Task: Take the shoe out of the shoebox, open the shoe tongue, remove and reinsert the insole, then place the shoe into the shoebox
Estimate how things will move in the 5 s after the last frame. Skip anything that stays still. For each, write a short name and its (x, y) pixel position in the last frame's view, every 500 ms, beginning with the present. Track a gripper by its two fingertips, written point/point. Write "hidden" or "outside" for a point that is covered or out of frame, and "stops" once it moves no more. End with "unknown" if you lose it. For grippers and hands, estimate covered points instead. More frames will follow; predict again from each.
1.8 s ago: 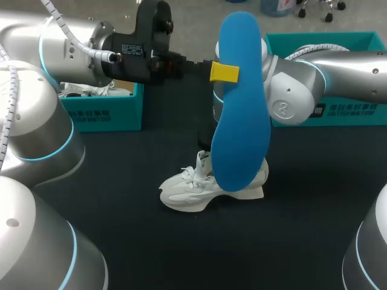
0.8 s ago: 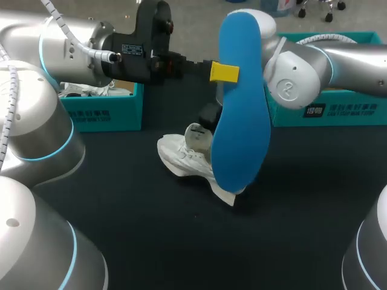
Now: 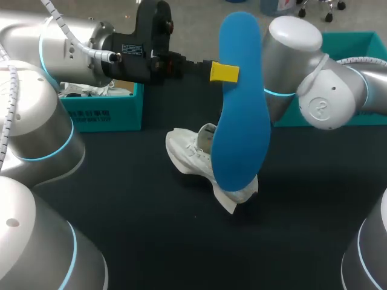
white sneaker: (210, 167) (207, 161) (208, 156) (209, 163) (211, 169) (212, 173) stops
right gripper: (222, 166)/(227, 161) (219, 156)/(224, 153) (215, 152)/(221, 151) (213, 160)/(220, 159) (213, 166)/(220, 165) (212, 169)/(226, 168) (210, 169)/(241, 170) (221, 150)/(245, 165) (238, 113)/(254, 139) (252, 81)/(261, 115) (255, 67)/(259, 102)

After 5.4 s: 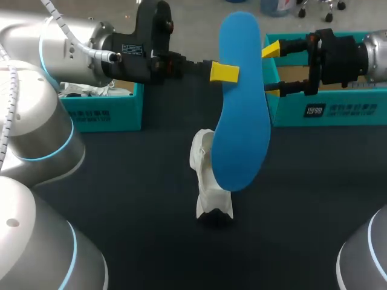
blue and black insole: (241, 105) (220, 84) (218, 79) (217, 75) (215, 72) (215, 74) (220, 77) (228, 82) (234, 79) (235, 81) (234, 87)
left gripper: (238, 74)/(236, 79) (221, 66)/(218, 62) (218, 68)/(214, 61) (216, 70)/(211, 60) (212, 73)/(209, 62) (206, 82)/(214, 76) (214, 92)/(219, 87) (224, 95)/(229, 90) (230, 95)/(235, 89) (229, 101)/(236, 88) (219, 106)/(234, 81)
right gripper: (259, 56)/(261, 91) (260, 52)/(262, 88) (260, 52)/(262, 88) (260, 52)/(262, 88) (260, 52)/(262, 88) (260, 52)/(262, 88) (258, 52)/(260, 88) (248, 54)/(250, 88) (240, 62)/(244, 83) (240, 72)/(244, 80) (239, 78)/(242, 86)

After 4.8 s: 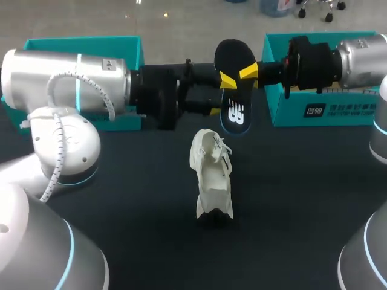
blue and black insole: (235, 85) (232, 91) (230, 97) (227, 102) (225, 105) (223, 108) (223, 109) (225, 109) (226, 109) (228, 106) (230, 99)
left gripper: (226, 111)/(236, 86) (209, 99)/(230, 74) (192, 88)/(224, 62) (187, 80)/(226, 57) (191, 75)/(233, 58) (194, 69)/(240, 58) (197, 66)/(244, 59) (198, 67)/(243, 57) (185, 78)/(226, 58) (178, 84)/(211, 57) (180, 84)/(205, 54)
right gripper: (240, 75)/(244, 83) (237, 81)/(241, 89) (234, 88)/(238, 95) (231, 92)/(235, 99) (229, 94)/(234, 101) (227, 97)/(232, 104) (227, 98)/(231, 104) (228, 98)/(232, 105) (230, 99)/(234, 105) (231, 95)/(236, 101) (234, 88)/(238, 95)

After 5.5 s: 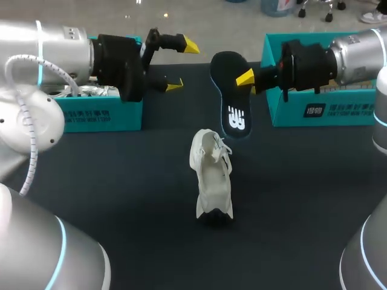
blue and black insole: (233, 93) (229, 90) (226, 88) (225, 89) (225, 91) (221, 94) (218, 94) (217, 94) (217, 94) (217, 94) (220, 95)
left gripper: (183, 85)/(200, 51) (198, 87)/(208, 56) (213, 89)/(217, 60) (221, 88)/(223, 68) (220, 82)/(223, 76) (216, 84)/(219, 79) (214, 84)/(217, 78) (212, 83)/(215, 78) (212, 83)/(215, 78) (212, 83)/(215, 78) (215, 87)/(218, 81)
right gripper: (236, 82)/(241, 89) (233, 79)/(237, 87) (229, 77)/(233, 84) (228, 79)/(232, 86) (227, 78)/(232, 88) (251, 73)/(258, 104) (267, 78)/(276, 111) (279, 86)/(289, 119) (297, 110)/(308, 140) (311, 127)/(324, 156) (313, 132)/(327, 160)

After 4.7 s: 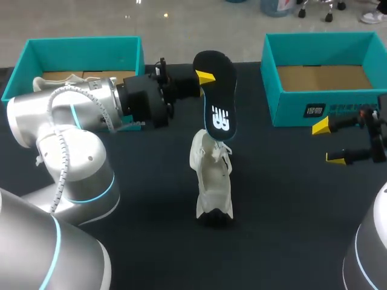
blue and black insole: (217, 94) (217, 95) (200, 93) (196, 101) (195, 131) (198, 148) (202, 153) (206, 158) (209, 157) (210, 156) (213, 158)
left gripper: (212, 83)/(215, 78) (213, 90)/(216, 83) (203, 98)/(203, 90) (202, 109)/(201, 103) (198, 142)/(197, 137) (198, 158)/(197, 154) (201, 163)/(200, 158) (204, 166)/(203, 160) (207, 164)/(206, 158) (209, 164)/(207, 159) (211, 166)/(209, 160)

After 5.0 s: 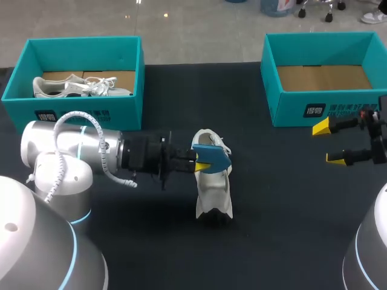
blue and black insole: (213, 158) (216, 158) (216, 164) (216, 169) (215, 167) (214, 167) (213, 178) (215, 179) (215, 177) (213, 172) (214, 173)
left gripper: (211, 166)/(209, 160) (215, 165)/(213, 160) (215, 170)/(213, 165) (213, 175)/(212, 169) (211, 173)/(211, 168) (211, 173)/(211, 167) (209, 181)/(211, 175) (210, 182)/(213, 170) (211, 180)/(212, 175) (209, 177)/(210, 172) (209, 178)/(213, 166)

